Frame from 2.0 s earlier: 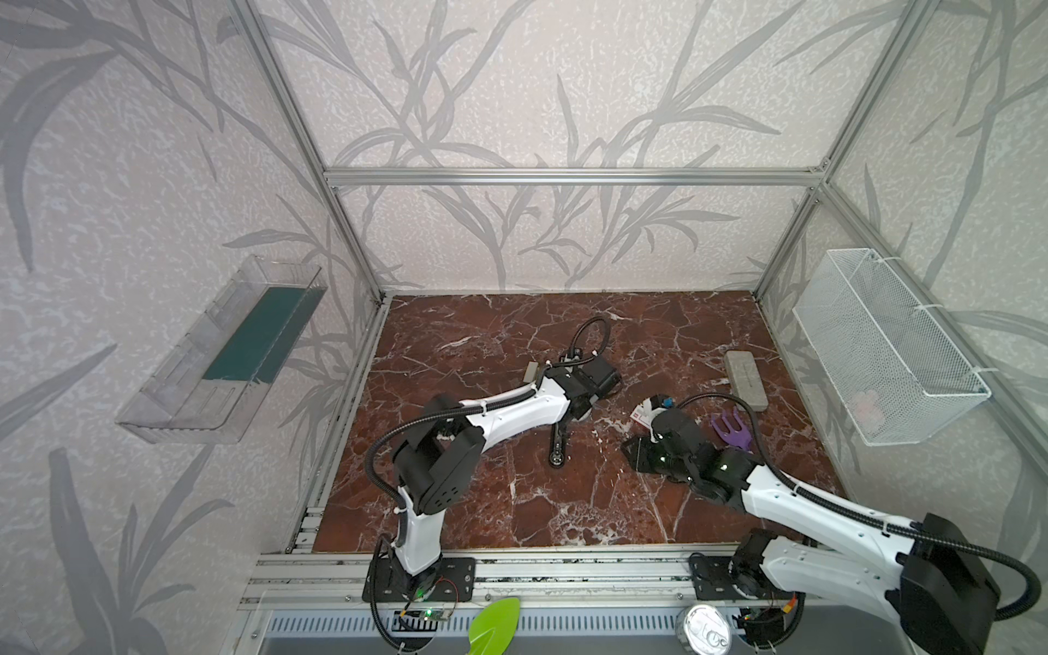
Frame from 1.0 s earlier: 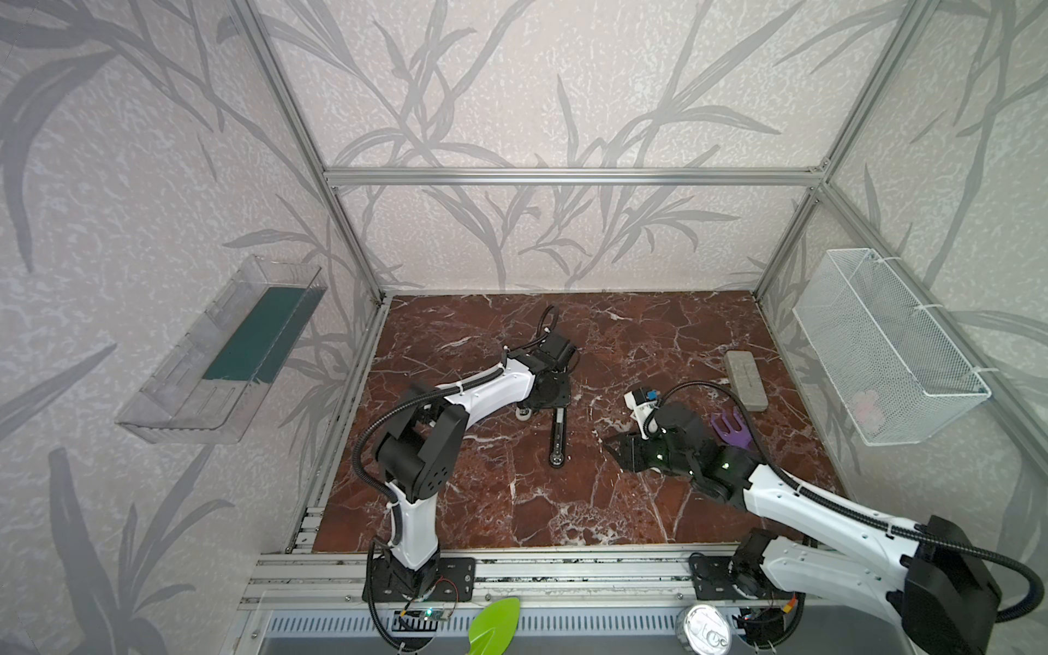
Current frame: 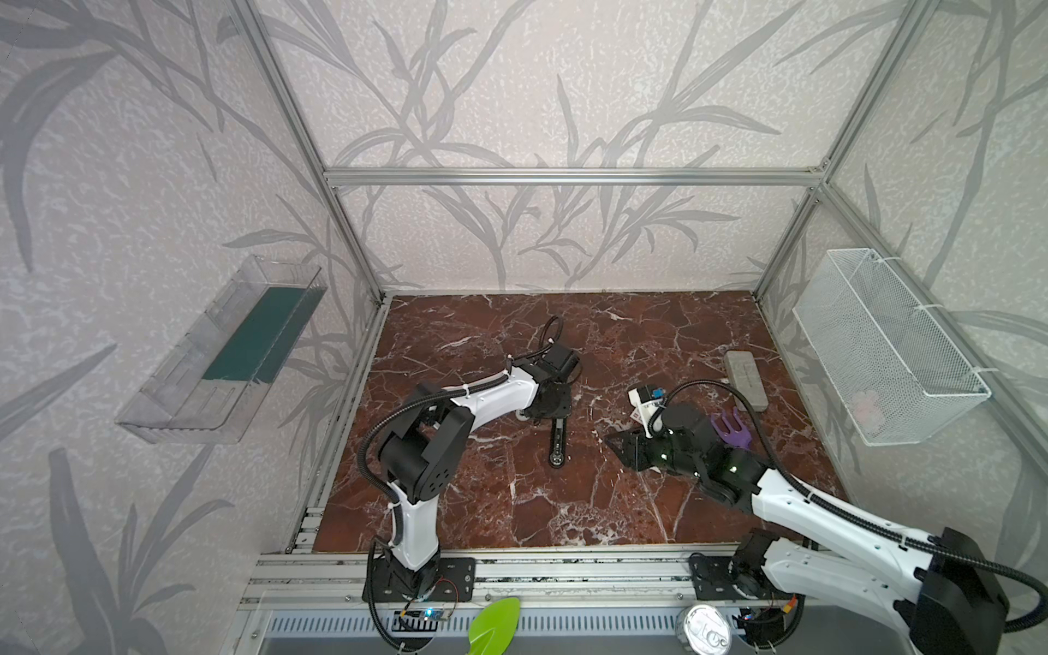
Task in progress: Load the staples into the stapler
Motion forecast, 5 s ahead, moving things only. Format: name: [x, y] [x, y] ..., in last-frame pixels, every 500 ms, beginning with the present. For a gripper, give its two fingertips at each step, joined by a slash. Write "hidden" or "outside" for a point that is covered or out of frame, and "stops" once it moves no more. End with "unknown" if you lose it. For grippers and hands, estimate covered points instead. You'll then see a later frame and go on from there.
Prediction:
black stapler: [562, 411] [562, 411] [562, 411] [562, 411] [555, 410] [552, 408] [552, 408] [553, 408] [557, 414] [568, 425] [578, 431]
robot's left gripper: [549, 411]/[563, 411] [549, 419]/[562, 419] [547, 431]/[560, 431] [547, 448]/[562, 450] [531, 447]/[546, 449] [539, 400]/[559, 403] [552, 373]/[570, 376] [553, 381]/[565, 384] [565, 387]/[571, 389] [584, 400]/[590, 402] [594, 403]/[600, 406]
robot's right gripper: [607, 439]/[619, 435] [607, 437]/[620, 434] [607, 437]/[620, 434] [604, 425]/[619, 422] [602, 421]/[618, 420] [608, 411]/[624, 411] [619, 413]/[635, 413] [621, 413]/[637, 413] [630, 405]/[645, 408] [624, 390]/[636, 400] [607, 380]/[614, 391]

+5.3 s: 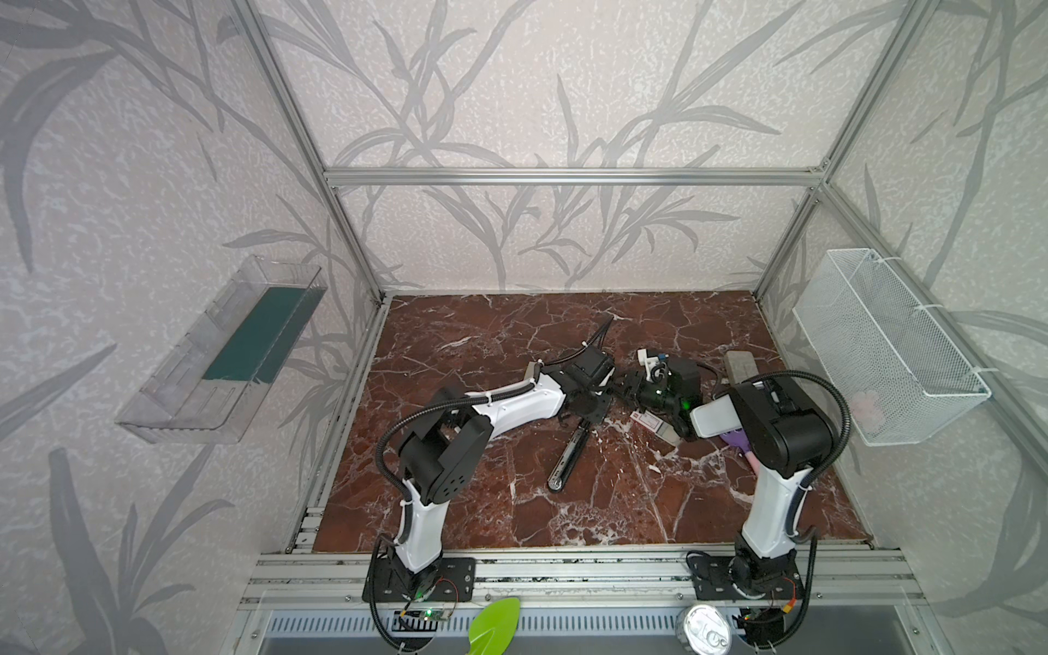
robot's left gripper: [596, 405]/[603, 408] [591, 401]/[602, 406] [545, 419]/[567, 430] [546, 442]/[563, 452] [557, 452]/[569, 460] [564, 453]/[567, 455] [567, 456]/[570, 458] stops
robot's right gripper: [603, 379]/[607, 387] [605, 378]/[607, 383] [622, 372]/[625, 376] [623, 371]/[626, 374] [623, 369]/[626, 372] [623, 370]/[627, 373] [613, 365]/[620, 363] [600, 384]/[609, 379] [582, 405]/[591, 396] [570, 424]/[580, 414] [570, 428]/[580, 418]

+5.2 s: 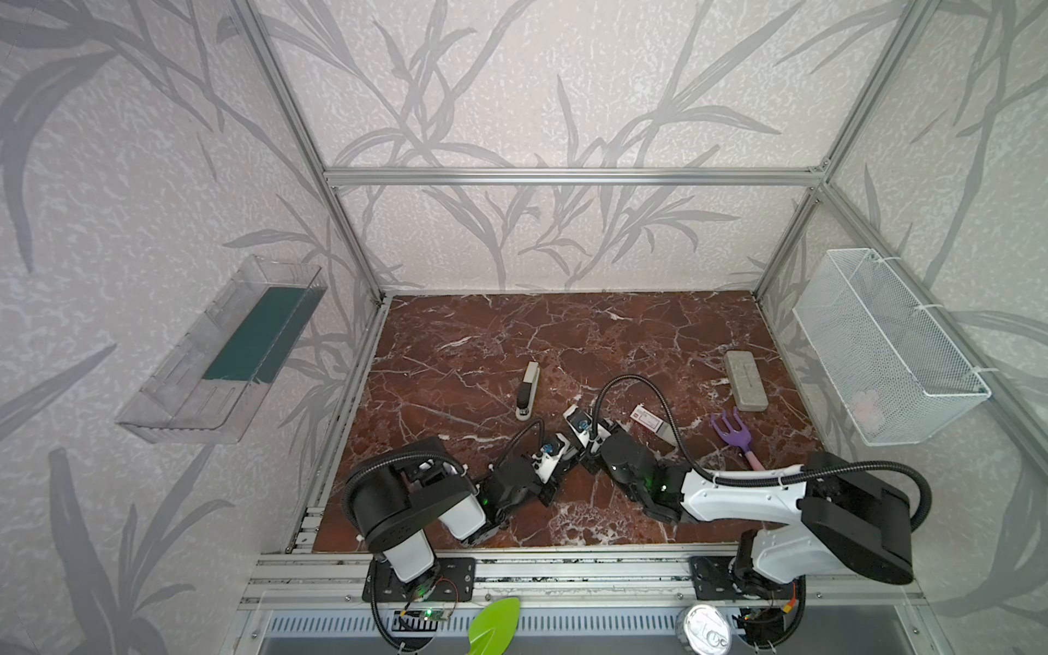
black stapler: [573, 449] [573, 449] [576, 450] [575, 449] [574, 440] [571, 413] [568, 386] stops
robot's left gripper: [568, 459]/[571, 462] [566, 460]/[569, 463] [566, 460]/[569, 464] [567, 459]/[570, 462] [563, 446]/[566, 449] [558, 406]/[561, 408] [563, 397]/[567, 398] [561, 402]/[576, 408] [543, 400]/[575, 412] [508, 400]/[548, 411] [429, 396]/[472, 390]
robot's right gripper: [570, 428]/[580, 419] [567, 431]/[577, 421] [552, 457]/[568, 440] [554, 466]/[574, 445] [592, 463]/[615, 444] [613, 459]/[637, 443] [614, 463]/[638, 447] [617, 460]/[642, 444] [621, 449]/[651, 434] [607, 431]/[642, 416] [649, 385]/[689, 384]

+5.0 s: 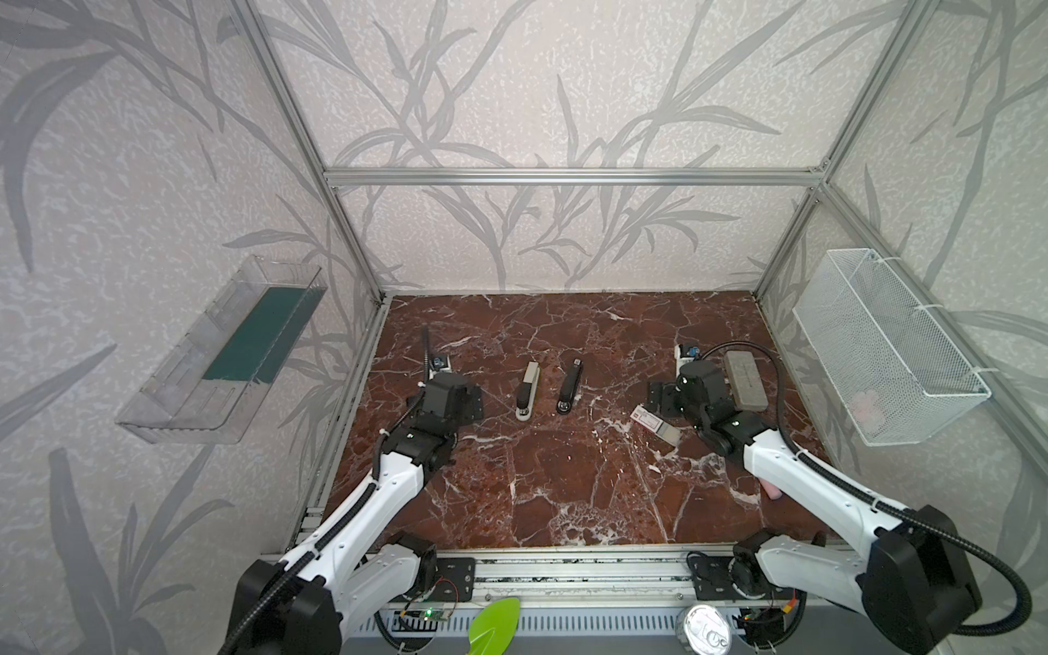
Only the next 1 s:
robot's left gripper: [429, 396]/[472, 390] [389, 395]/[429, 382] [402, 388]/[441, 378]
robot's right gripper: [649, 384]/[689, 384] [687, 398]/[728, 398] [681, 385]/[721, 384]

